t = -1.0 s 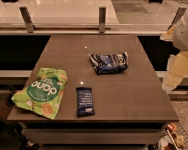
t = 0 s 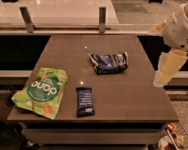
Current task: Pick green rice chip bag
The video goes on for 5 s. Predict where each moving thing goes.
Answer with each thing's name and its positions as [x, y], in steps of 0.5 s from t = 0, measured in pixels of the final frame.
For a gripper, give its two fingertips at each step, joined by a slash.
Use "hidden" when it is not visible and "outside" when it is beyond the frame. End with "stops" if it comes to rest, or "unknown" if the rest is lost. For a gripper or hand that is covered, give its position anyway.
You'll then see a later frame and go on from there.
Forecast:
green rice chip bag: [42, 93] [42, 93] [42, 93] [42, 93] [42, 93] [42, 93] [42, 93] [42, 93] [43, 93] [39, 89] [35, 85]
robot gripper: [148, 33]/[155, 86] [118, 32]/[132, 88] [89, 34]/[108, 90] [75, 36]/[97, 91] [70, 35]/[95, 88] [46, 38]/[79, 83] [30, 48]/[65, 88] [21, 60]/[56, 97] [21, 68]/[55, 102] [24, 71]/[48, 97] [27, 74]/[42, 92]

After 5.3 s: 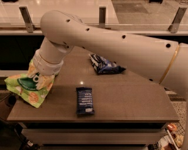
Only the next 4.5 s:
green rice chip bag: [33, 82] [30, 82] [27, 82] [25, 81] [25, 81] [25, 81] [29, 79] [34, 73] [40, 66] [44, 61]
robot gripper: [29, 76]/[37, 89] [27, 77]/[34, 89] [25, 77]/[31, 90] [24, 77]/[29, 90] [24, 77]/[29, 90] [24, 77]/[29, 90] [28, 75]/[32, 85] [34, 69]/[37, 76] [41, 61]/[44, 68] [47, 57]/[49, 64]

